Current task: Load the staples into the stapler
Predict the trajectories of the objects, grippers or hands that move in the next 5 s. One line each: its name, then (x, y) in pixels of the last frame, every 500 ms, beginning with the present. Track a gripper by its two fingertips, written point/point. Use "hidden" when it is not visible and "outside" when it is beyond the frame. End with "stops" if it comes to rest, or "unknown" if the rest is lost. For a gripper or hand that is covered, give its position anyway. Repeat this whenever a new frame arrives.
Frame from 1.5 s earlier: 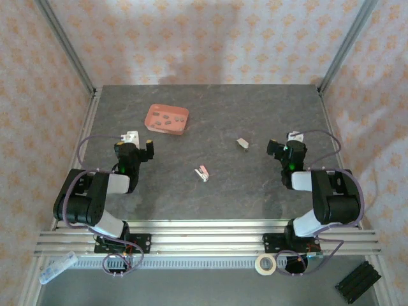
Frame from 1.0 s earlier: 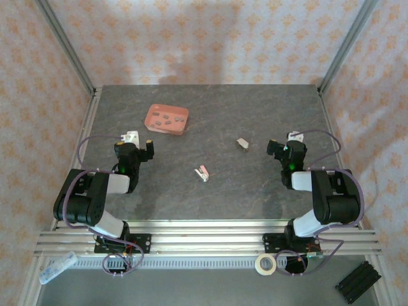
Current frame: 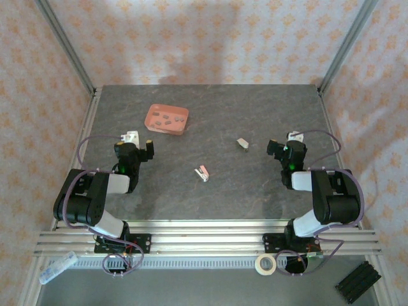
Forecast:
robot's left gripper: (125, 143)/(147, 141) (125, 142)/(147, 141) (129, 123)/(150, 123) (146, 157)/(163, 156) (143, 167)/(159, 164) (143, 167)/(159, 163) (144, 169)/(159, 164) (150, 171)/(164, 167) (154, 169)/(167, 165) (157, 169)/(169, 166) (159, 167)/(169, 165)
robot's right gripper: (275, 141)/(296, 146) (275, 141)/(296, 146) (266, 126)/(289, 131) (222, 156)/(244, 153) (217, 178)/(234, 176) (208, 172)/(219, 171) (202, 171)/(215, 169) (232, 138)/(246, 136) (239, 141)/(252, 136) (240, 146)/(249, 142) (241, 147)/(248, 144)

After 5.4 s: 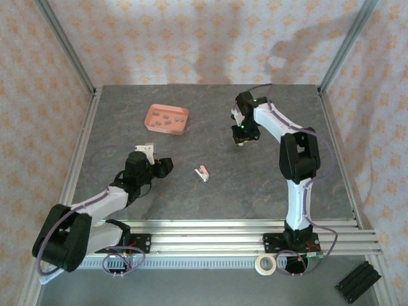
beige stapler: (240, 141) (205, 143) (198, 150) (199, 150) (200, 151) (203, 155) (204, 158) (204, 156) (203, 150) stops
robot's left gripper: (163, 160)/(172, 160) (182, 159)/(190, 165) (193, 156)/(201, 163) (192, 151)/(201, 157) (170, 141)/(183, 146) (180, 147)/(191, 157) (195, 153)/(202, 165) (198, 154)/(201, 159) (199, 155)/(201, 157) (199, 158)/(201, 158) (205, 156)/(206, 156)
robot's right gripper: (238, 143)/(242, 142) (208, 144)/(210, 144) (202, 152)/(204, 152) (203, 153)/(205, 153) (208, 163)/(210, 163) (210, 163)/(212, 163) (209, 163)/(211, 163) (209, 163)/(211, 163) (207, 144)/(217, 145) (205, 144)/(215, 146) (203, 142)/(211, 144)

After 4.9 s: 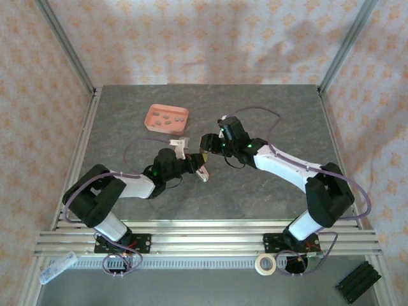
beige stapler: (203, 152) (211, 151) (219, 151) (224, 150) (228, 149) stops
robot's left gripper: (204, 156)/(206, 156) (206, 158)/(210, 159) (186, 153)/(198, 154) (158, 164)/(173, 163) (158, 167)/(173, 166) stops
robot's right gripper: (202, 142)/(211, 145) (208, 142)/(212, 143) (215, 133)/(219, 133) (221, 142)/(225, 141) (225, 142)/(229, 142) (225, 142)/(234, 142) (208, 149)/(218, 147) (203, 168)/(212, 166) (202, 170)/(211, 168) (202, 170)/(210, 169) (201, 170)/(206, 168)

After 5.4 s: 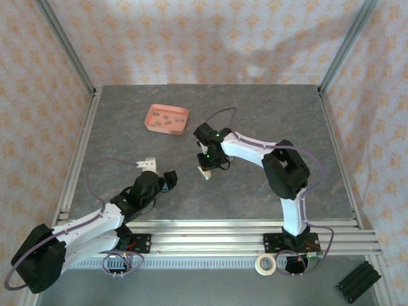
pink stapler: (205, 171) (206, 162) (205, 159) (203, 157) (203, 161) (203, 168) (207, 169) (207, 169) (207, 169) (207, 169) (208, 165)
robot's left gripper: (158, 173)/(173, 171) (169, 170)/(183, 171) (185, 156)/(194, 156) (191, 151)/(198, 150) (193, 153)/(200, 152) (198, 154)/(201, 153) (195, 155)/(198, 155) (183, 148)/(194, 150) (160, 157)/(173, 155) stops
robot's right gripper: (206, 168)/(209, 167) (208, 159)/(211, 158) (207, 155)/(209, 154) (205, 155)/(207, 154) (205, 154)/(207, 153) (204, 154)/(207, 153) (206, 156)/(211, 154) (210, 159)/(219, 157) (207, 170)/(216, 164) (205, 171)/(212, 166) (208, 168)/(212, 165)

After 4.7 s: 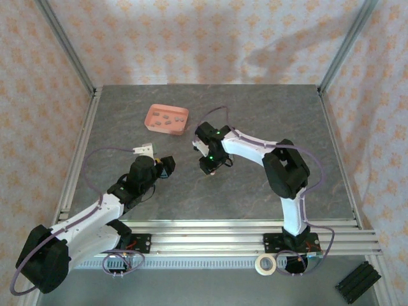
pink stapler: (208, 169) (208, 163) (205, 159) (202, 158) (203, 158) (203, 157) (203, 157) (202, 156) (201, 155) (201, 157) (201, 162)
robot's left gripper: (159, 159)/(171, 157) (166, 161)/(177, 161) (190, 165)/(200, 170) (195, 161)/(206, 167) (188, 155)/(200, 161) (193, 158)/(204, 167) (195, 158)/(206, 170) (195, 152)/(208, 164) (194, 152)/(207, 163) (178, 148)/(194, 156) (167, 143)/(184, 149)
robot's right gripper: (207, 171)/(213, 166) (211, 161)/(215, 160) (208, 160)/(211, 160) (206, 159)/(208, 160) (208, 158)/(210, 158) (209, 157)/(211, 158) (208, 157)/(210, 157) (207, 158)/(209, 158) (206, 157)/(208, 158) (208, 161)/(210, 162) (209, 166)/(211, 167)

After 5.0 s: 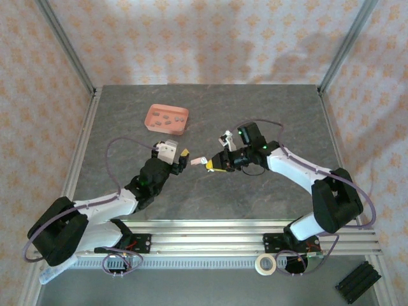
pink stapler: (201, 163) (200, 160) (198, 158) (198, 160) (199, 161) (198, 161) (193, 164) (188, 169) (192, 169) (196, 175) (202, 176)
robot's left gripper: (167, 143)/(185, 150) (173, 148)/(189, 157) (180, 155)/(191, 168) (186, 158)/(192, 168) (190, 159)/(195, 167) (191, 161)/(194, 165) (180, 165)/(182, 168) (172, 172)/(174, 175) (175, 168)/(177, 171) (183, 171)/(184, 175) (191, 171)/(192, 174)
robot's right gripper: (209, 167)/(211, 167) (206, 156)/(207, 158) (207, 163)/(208, 163) (207, 165)/(209, 166) (208, 166)/(209, 167) (208, 167)/(209, 168) (216, 156)/(222, 157) (232, 149)/(238, 151) (235, 149)/(242, 152) stops

